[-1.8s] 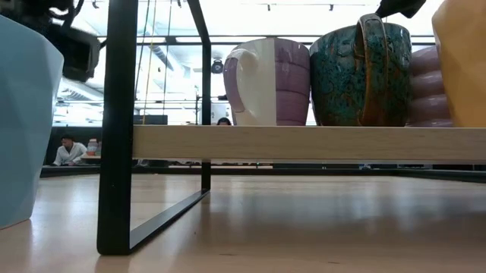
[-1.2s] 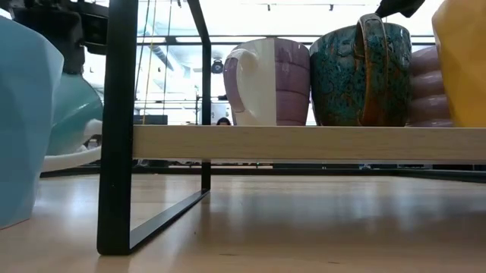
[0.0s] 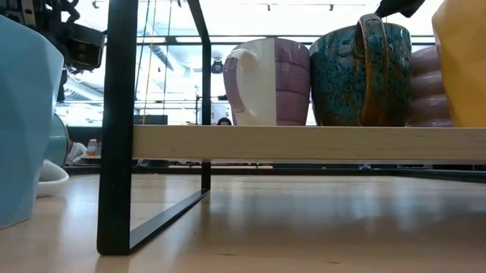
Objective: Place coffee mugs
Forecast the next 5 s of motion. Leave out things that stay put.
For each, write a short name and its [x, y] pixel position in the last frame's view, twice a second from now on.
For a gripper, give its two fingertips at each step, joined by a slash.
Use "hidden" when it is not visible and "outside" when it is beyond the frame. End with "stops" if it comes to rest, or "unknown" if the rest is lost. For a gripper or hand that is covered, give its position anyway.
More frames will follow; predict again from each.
teal mug with white handle: [27, 150] [27, 151] [27, 151] [27, 151] [17, 152] [14, 145] [24, 129] [70, 92] [111, 60] [157, 17] hidden
robot's left gripper: [46, 109]/[46, 109] [43, 110]/[41, 101] [33, 115]/[16, 90] [36, 113]/[17, 84] outside outside outside [33, 63]/[30, 58] [100, 35]/[97, 32] outside outside

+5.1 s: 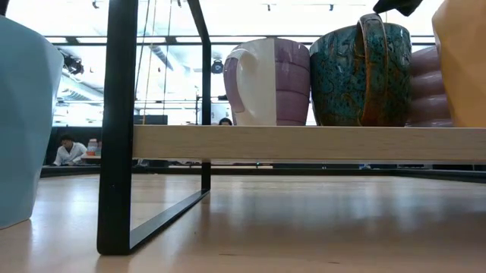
teal mug with white handle: hidden hidden [368, 12] [371, 29] [370, 49] [377, 52] [369, 56] [386, 57] [400, 58] stops

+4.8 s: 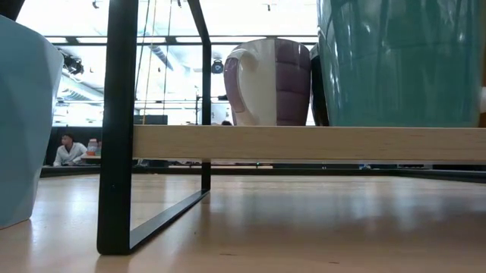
light blue faceted mug: [17, 120] [17, 120] [17, 120] [17, 120] [17, 120] [17, 120] [17, 120] [11, 86] [0, 19] hidden hidden

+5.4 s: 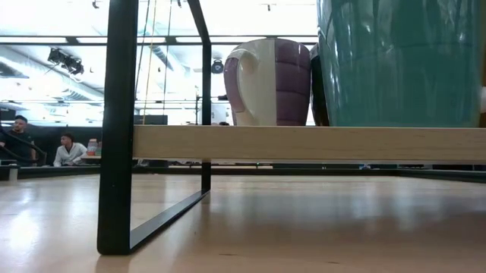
light blue faceted mug: hidden hidden hidden [269, 5] [263, 24] [251, 48] [251, 54] stops
robot's left gripper: outside outside outside outside [250, 5]/[250, 1] [246, 46]/[246, 42] [248, 47]/[248, 40] [248, 51]/[249, 34] outside outside outside

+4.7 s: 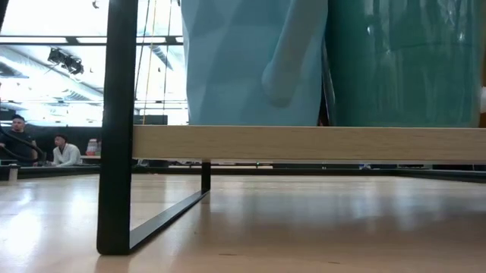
robot's left gripper: outside outside outside [118, 35]/[109, 28] [111, 54]/[101, 49] [122, 63]/[114, 58] [128, 67]/[121, 63] stops
robot's right gripper: outside outside outside outside outside outside outside outside [399, 8]/[392, 18] [389, 35]/[383, 42] [386, 55]/[381, 61]

